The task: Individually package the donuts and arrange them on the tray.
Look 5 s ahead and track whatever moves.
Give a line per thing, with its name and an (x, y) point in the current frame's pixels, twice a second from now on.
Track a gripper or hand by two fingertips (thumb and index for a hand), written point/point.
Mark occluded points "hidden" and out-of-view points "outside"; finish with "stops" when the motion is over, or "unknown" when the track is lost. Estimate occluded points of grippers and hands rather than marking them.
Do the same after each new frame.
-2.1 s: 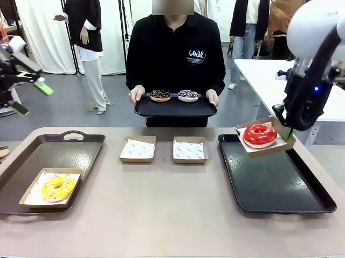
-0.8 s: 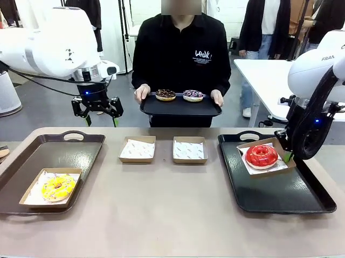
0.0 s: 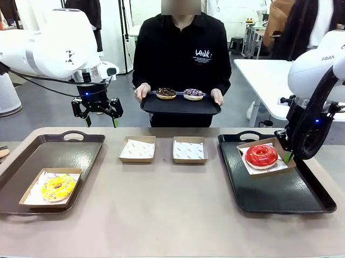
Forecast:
red glazed donut: (261, 157) (261, 161) (260, 168) (259, 172) (257, 177) (257, 178) stops
paper-lined cardboard box: (266, 157) (266, 162) (265, 168) (264, 173) (262, 178) (262, 179) stops
robot's left gripper: (115, 126)/(90, 126) (117, 127)/(92, 127) (123, 128)/(99, 129) (127, 131)/(104, 131) (127, 134)/(105, 134) (128, 135)/(106, 135) (130, 140)/(108, 141) (131, 145)/(109, 145) (125, 148)/(117, 149) (122, 150)/(121, 150) (122, 150)/(121, 150)
robot's right gripper: (287, 160)/(286, 160) (287, 164)/(286, 164) (287, 173)/(287, 173) (284, 176)/(284, 176) (282, 182)/(282, 182) (281, 184)/(281, 183) (281, 183)/(281, 183) (281, 183)/(281, 183) (291, 183)/(271, 181) (296, 182)/(268, 179) (296, 181)/(268, 179)

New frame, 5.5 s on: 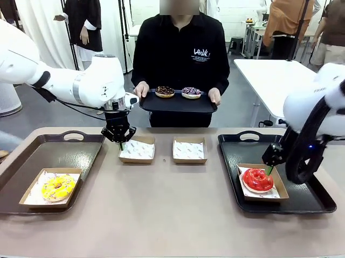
paper-lined cardboard box: (137, 149) (143, 135) (149, 121) (151, 117) (150, 115) (150, 116) (150, 117) (150, 117) (150, 117) (150, 117) (148, 116)
chocolate donut with yellow sprinkles: (165, 92) (165, 92) (165, 93) (163, 91) (161, 80) (152, 113) (153, 119) (153, 119) (153, 119) (153, 119) (150, 118)
dark donut with pink and white sprinkles: (191, 93) (191, 94) (191, 94) (191, 95) (190, 95) (191, 95) (192, 97) (189, 98) (184, 99) (178, 100) (178, 99)
small black serving tray: (178, 102) (178, 102) (178, 103) (177, 103) (176, 104) (177, 105) (179, 106) (176, 108) (170, 109) (164, 110) (165, 109)
hand on the left: (144, 96)/(140, 99) (151, 96)/(155, 98) (158, 95)/(170, 96) (158, 94)/(167, 96) (154, 82)/(163, 82) (139, 114)/(146, 120) (146, 103)/(154, 108) (139, 101)/(138, 105) (133, 102)/(130, 107) (128, 105)/(125, 110) (128, 104)/(125, 109)
hand on the right: (213, 102)/(217, 105) (213, 102)/(217, 105) (212, 103)/(217, 106) (212, 103)/(216, 106) (211, 104)/(216, 107) (213, 104)/(217, 108) (215, 105)/(219, 108) (211, 106)/(216, 109) (206, 108)/(210, 110) (201, 109)/(205, 111) (201, 108)/(205, 110)
robot's left gripper: (122, 149)/(122, 149) (126, 133)/(126, 133) (131, 117)/(131, 117) (134, 110)/(134, 110) stops
robot's right gripper: (295, 179)/(267, 174) (326, 155)/(309, 135) (342, 161)/(340, 138) outside (344, 173)/outside (344, 173)/outside (344, 173)/outside (344, 173)/outside (344, 173)/outside (344, 173)/outside (341, 166)/(340, 148)

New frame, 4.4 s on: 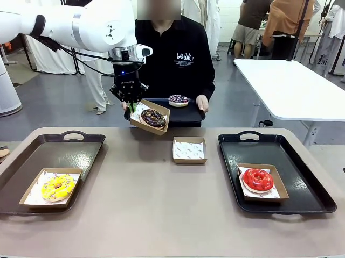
paper-lined cardboard box: (150, 117) (150, 117) (117, 110) (86, 116) (74, 125) (71, 128) (71, 128) (64, 129) (53, 131) (47, 135) (47, 137)
chocolate donut with yellow sprinkles: (153, 119) (153, 119) (120, 113) (91, 118) (79, 126) (76, 130) (76, 130) (69, 131) (57, 135) (51, 138) (51, 139)
dark donut with pink and white sprinkles: (178, 101) (178, 100) (184, 98) (188, 97) stops
small black serving tray: (164, 110) (164, 109) (171, 108) (175, 106) stops
hand on the left: (128, 105)/(125, 110) (127, 104)/(125, 109) (135, 103)/(131, 106) (140, 101)/(136, 104) (142, 99)/(137, 103) stops
hand on the right: (201, 109)/(205, 111) (201, 108)/(205, 110) (207, 106)/(211, 109) (212, 104)/(215, 108) stops
robot's left gripper: (133, 111)/(133, 111) (133, 110)/(133, 110) (102, 103)/(102, 103) (69, 110)/(68, 110) (51, 123)/(51, 123) (51, 125)/(51, 125) (51, 125)/(51, 125) (48, 126)/(48, 126) (33, 126)/(33, 126) (26, 132)/(26, 132) (27, 133)/(27, 133)
robot's right gripper: (344, 173)/outside (343, 171)/(344, 152) (314, 133)/(301, 117) (271, 122)/(250, 113) (247, 133)/(225, 126) (247, 132)/(225, 126) (247, 132)/(225, 126) (245, 133)/(222, 129) (224, 132)/(201, 131) (214, 139)/(192, 138) (213, 139)/(191, 137)

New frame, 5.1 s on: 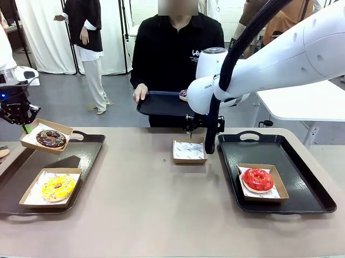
paper-lined cardboard box: (47, 137) (47, 137) (52, 139) (56, 141) (59, 143) (61, 144) (60, 146) stops
paper-lined cardboard box: (190, 150) (190, 150) (190, 150) (190, 150) (190, 150) (190, 150) (190, 150) (190, 150) (189, 149) (187, 137) (183, 121)
chocolate donut with yellow sprinkles: (51, 139) (52, 140) (56, 142) (60, 144) (63, 145) (65, 146) (63, 147) stops
hand on the left: (142, 99)/(137, 102) (143, 99)/(137, 102) (143, 99)/(137, 102) (142, 99)/(136, 102) (141, 100)/(136, 103) (141, 101)/(136, 103) (142, 101)/(136, 103) (142, 101)/(136, 103) (141, 100)/(136, 103) (140, 99)/(134, 104) (156, 97)/(157, 100)
robot's left gripper: (27, 133)/(27, 133) (28, 134)/(28, 134) (32, 136)/(32, 136) (37, 137)/(37, 137) (42, 139)/(42, 139) (43, 140)/(43, 140) (53, 138)/(31, 138) (53, 138)/(30, 138) (53, 137)/(29, 137) (49, 125)/(26, 130) outside
robot's right gripper: (212, 139)/(191, 137) (211, 142)/(190, 140) (213, 146)/(192, 144) (214, 147)/(192, 144) (214, 148)/(192, 145) (214, 149)/(193, 146) (205, 151)/(202, 151) (204, 152)/(203, 152) (203, 152)/(203, 152) (202, 140)/(201, 140) (200, 117)/(199, 117)

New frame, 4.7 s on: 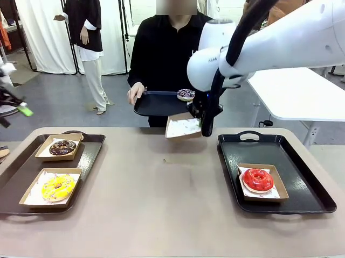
paper-lined cardboard box: (185, 126) (181, 117) (180, 115) (178, 115) (177, 115) (182, 109) (188, 103) (195, 97) (222, 94) (240, 107) (240, 108)
dark donut with pink and white sprinkles: (187, 95) (186, 96) (182, 100) (179, 105) (175, 110) (179, 107) (186, 101) (192, 95) (218, 93) (236, 106) (236, 108)
small black serving tray: (173, 104) (173, 105) (173, 106) (173, 107) (173, 107) (170, 108) (166, 108) (162, 108) (162, 110) (168, 110) (182, 106)
hand on the left: (139, 97)/(133, 104) (167, 96)/(174, 98) (170, 102)/(179, 102) (167, 108)/(176, 109) (164, 115)/(173, 117) (153, 113)/(158, 115) (141, 109)/(141, 111) (129, 105)/(124, 108) (127, 106)/(121, 109) (133, 106)/(127, 110) (148, 103)/(142, 108)
hand on the right: (209, 103)/(213, 108) (209, 104)/(212, 108) (209, 104)/(213, 108) (209, 105)/(213, 108) (209, 105)/(213, 109) (206, 105)/(210, 109) (202, 106)/(206, 110) (199, 107)/(203, 111) (198, 108)/(203, 112) (203, 106)/(207, 110) (215, 102)/(218, 105)
robot's left gripper: (32, 118)/(12, 128) outside outside outside stops
robot's right gripper: (201, 127)/(200, 127) (199, 116)/(199, 116) (197, 113)/(196, 113) (195, 115)/(195, 114) (195, 115)/(195, 115) (195, 115)/(195, 115) (195, 115)/(195, 115) (208, 98)/(207, 98) (241, 93)/(241, 92) (254, 106)/(254, 106) (254, 109)/(254, 108)

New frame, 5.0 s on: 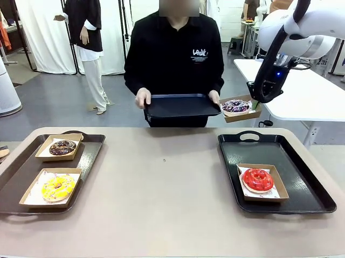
paper-lined cardboard box: (240, 108) (240, 110) (253, 123) (257, 131) (258, 141) (260, 146) (261, 146) (261, 148) stops
dark donut with pink and white sprinkles: (236, 108) (236, 110) (249, 123) (252, 131) (253, 141) (255, 146) (256, 147) stops
small black serving tray: (182, 106) (203, 99) (233, 93) (258, 90) (273, 89) (284, 91) (289, 94) (291, 96) (293, 97) stops
hand on the left: (148, 103)/(142, 108) (177, 99)/(171, 104) (220, 96)/(217, 102) (261, 97)/(258, 102) (282, 99)/(279, 104) (288, 102)/(286, 107) (292, 105)/(295, 109) (294, 106)/(298, 110) stops
hand on the right: (215, 102)/(218, 105) (234, 94)/(238, 96) (244, 84)/(251, 85) (249, 78)/(258, 78) (252, 77)/(260, 78) (263, 79)/(269, 81) (268, 83)/(276, 83) (270, 84)/(278, 84) (271, 84)/(279, 84) (273, 84)/(280, 84) (275, 84)/(281, 84)
robot's right gripper: (254, 109)/(254, 108) (255, 110)/(254, 110) (268, 121)/(267, 121) (270, 132)/(269, 132) (271, 141)/(271, 141) (274, 147)/(274, 147) (275, 146)/(274, 146) (279, 147)/(270, 146) (285, 146)/(265, 143) (288, 143)/(265, 140) (306, 124)/(293, 108)

